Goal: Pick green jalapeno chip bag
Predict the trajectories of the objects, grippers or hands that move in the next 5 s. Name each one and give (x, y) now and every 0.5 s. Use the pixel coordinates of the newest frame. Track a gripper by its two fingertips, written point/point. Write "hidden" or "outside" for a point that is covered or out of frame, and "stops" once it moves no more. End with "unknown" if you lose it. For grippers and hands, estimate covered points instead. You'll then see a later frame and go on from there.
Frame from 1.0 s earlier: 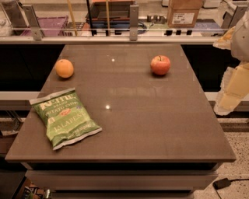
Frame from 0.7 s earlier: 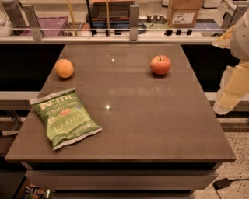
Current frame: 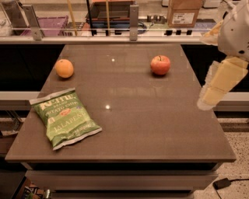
robot gripper: (203, 106)/(201, 40) (181, 109)/(184, 44) (159, 112)/(167, 49) (148, 113)/(156, 52) (137, 113)/(146, 55) (125, 117)/(134, 59) (114, 121)/(124, 64) (104, 126)/(114, 71) (93, 134)/(103, 79) (84, 143)/(96, 86) (76, 146)/(89, 90)

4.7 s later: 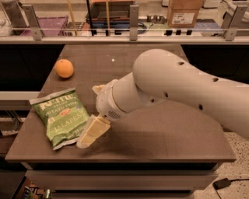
green jalapeno chip bag: (65, 118) (65, 118) (64, 116) (63, 114) (60, 112) (56, 111) (56, 110) (58, 107) (62, 98) (60, 88) (56, 81)
robot gripper: (81, 145)/(93, 88) (74, 147)/(87, 91) (70, 144)/(82, 96) (66, 139)/(78, 103) (68, 131)/(75, 108) (70, 124)/(73, 112) (71, 122)/(73, 112) (73, 118)/(75, 107) (77, 108)/(79, 98) (77, 98)/(79, 88) (75, 90)/(77, 80)

